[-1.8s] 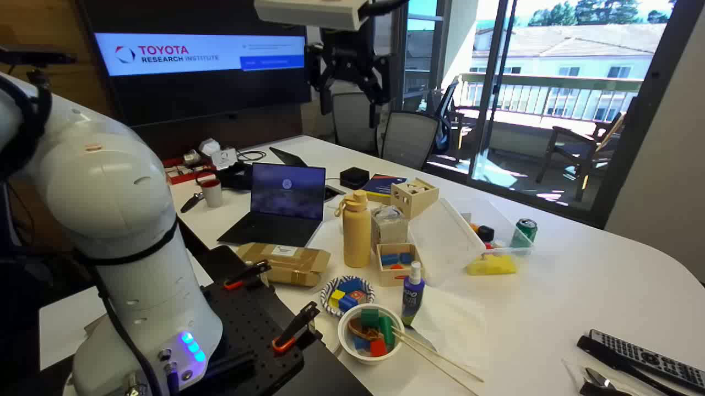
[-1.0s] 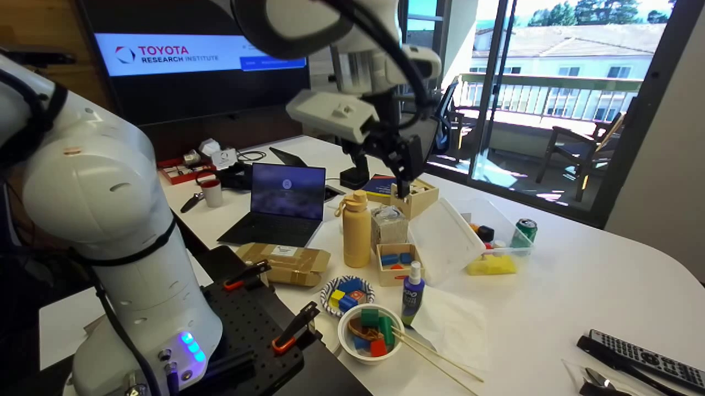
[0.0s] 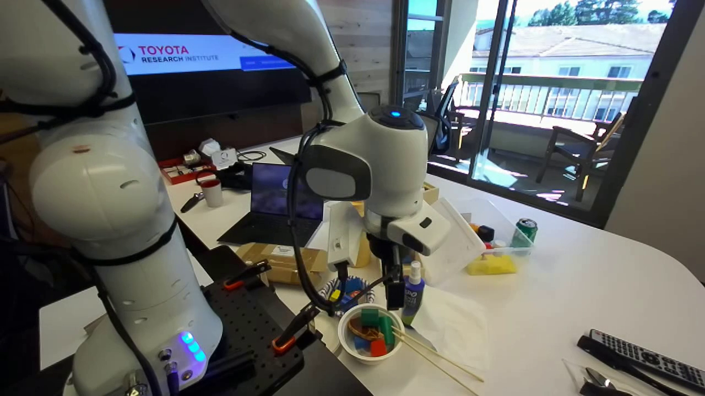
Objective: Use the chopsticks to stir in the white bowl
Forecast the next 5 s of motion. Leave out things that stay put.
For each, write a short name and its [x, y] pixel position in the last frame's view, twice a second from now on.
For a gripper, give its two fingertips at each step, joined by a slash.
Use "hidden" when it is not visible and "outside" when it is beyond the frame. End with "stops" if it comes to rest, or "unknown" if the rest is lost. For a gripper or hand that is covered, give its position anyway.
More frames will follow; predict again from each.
wooden chopstick: [435, 353] [435, 353] [435, 353] [435, 353] [435, 353] [434, 354] [431, 356] [427, 358] [413, 347] [381, 316] [350, 285]
wooden chopstick: [435, 364] [435, 364] [435, 364] [435, 364] [435, 364] [434, 364] [431, 363] [428, 362] [414, 350] [382, 319] [350, 288]
gripper: [394, 308]/[387, 271] [397, 330]/[397, 288] [398, 338]/[398, 296] [399, 351]/[400, 312] [411, 369]/[413, 330] [416, 375]/[417, 346] [415, 366]/[415, 360] [410, 363]/[410, 359] [396, 354]/[395, 349] [355, 277]/[354, 272] [325, 267]/[325, 263]

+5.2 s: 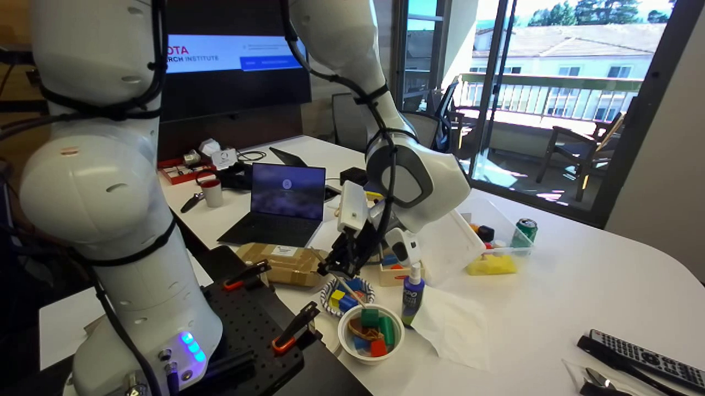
wooden chopstick: [340, 279] [335, 296] [334, 311] [345, 307] [347, 304] [338, 313] [343, 314] [332, 310] [332, 311] [337, 313] [337, 310]
wooden chopstick: [340, 282] [335, 298] [334, 314] [345, 309] [347, 306] [338, 315] [343, 316] [332, 312] [332, 313] [337, 315] [337, 312]
white bowl with colorful blocks: [370, 334] [370, 335] [368, 333] [381, 332] [378, 328] [373, 328] [375, 324] [369, 321] stops
gripper: [322, 273]/[322, 269] [312, 279]/[313, 275] [311, 291]/[313, 288] [327, 297]/[329, 293] [321, 288]/[323, 284] [316, 299]/[318, 296] [321, 304]/[323, 301] [310, 295]/[312, 291] [312, 300]/[314, 296] [321, 307]/[323, 303] [314, 298]/[316, 294]

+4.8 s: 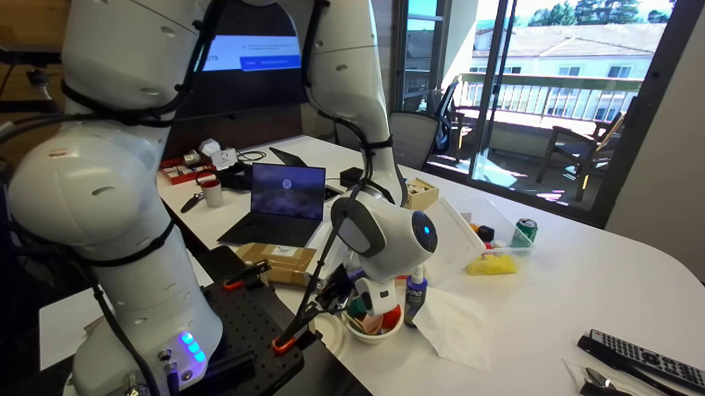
wooden chopstick: [339, 310] [335, 310] [338, 315] [342, 310] [346, 305] [343, 303] [335, 304] [341, 302] [350, 296] [367, 289] [377, 314]
wooden chopstick: [339, 312] [335, 313] [338, 317] [342, 312] [346, 307] [343, 305] [335, 306] [341, 304] [350, 298] [367, 291] [377, 316]
gripper: [320, 302]/[321, 298] [309, 296]/[310, 292] [320, 308]/[321, 304] [324, 305]/[326, 301] [321, 296]/[322, 292] [310, 290]/[311, 286] [312, 293]/[314, 289] [315, 297]/[317, 293] [319, 281]/[320, 276] [336, 280]/[338, 276] [347, 309]/[348, 305]

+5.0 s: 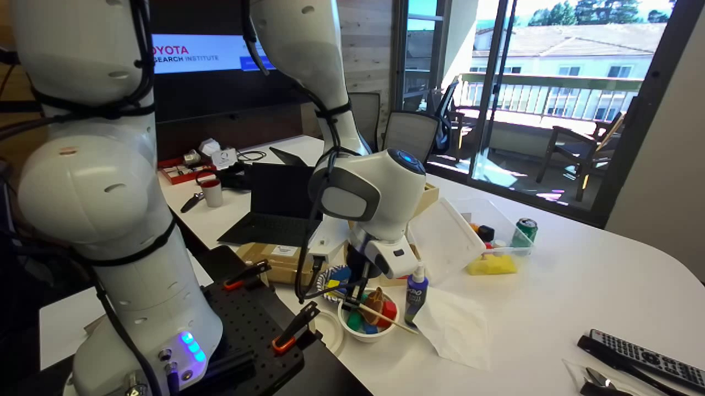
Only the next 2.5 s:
wooden chopstick: [377, 314] [391, 325] [405, 336] [407, 345] [409, 355] [410, 360]
wooden chopstick: [377, 316] [391, 326] [405, 338] [407, 357] [409, 376] [410, 386]
gripper: [347, 309]/[348, 305] [369, 324]/[369, 319] [385, 334]/[385, 330] [388, 335]/[388, 320] [391, 345]/[394, 313] [390, 343]/[394, 311]

